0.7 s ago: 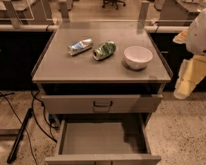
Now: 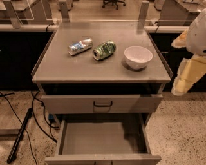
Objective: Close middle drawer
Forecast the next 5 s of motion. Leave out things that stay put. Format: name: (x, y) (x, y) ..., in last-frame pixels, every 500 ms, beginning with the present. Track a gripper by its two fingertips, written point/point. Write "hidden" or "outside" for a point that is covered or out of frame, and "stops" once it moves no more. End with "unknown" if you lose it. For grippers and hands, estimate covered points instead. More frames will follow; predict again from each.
robot gripper: (175, 93)/(173, 45) (164, 90)/(165, 68) (154, 101)/(155, 93) (147, 116)/(147, 113) (144, 125)/(145, 121) (142, 133)/(143, 129) (135, 150)/(136, 146) (130, 164)/(130, 161) (131, 164)/(132, 163) stops

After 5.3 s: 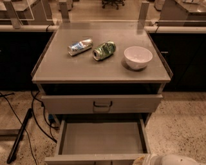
gray drawer with dark handle: (103, 141) (103, 141) (103, 141) (103, 138) (103, 135) (103, 132) (103, 131) (102, 126) (102, 121) (102, 117) (102, 113)
robot gripper: (133, 164)/(134, 163) (133, 164)/(135, 163) (134, 164)/(136, 164) (131, 163)/(133, 160) (128, 159)/(129, 156) (125, 155)/(126, 152) (123, 152)/(124, 150) (120, 147)/(121, 144) (117, 140)/(119, 138) (117, 135)/(118, 133) (116, 130)/(117, 128)

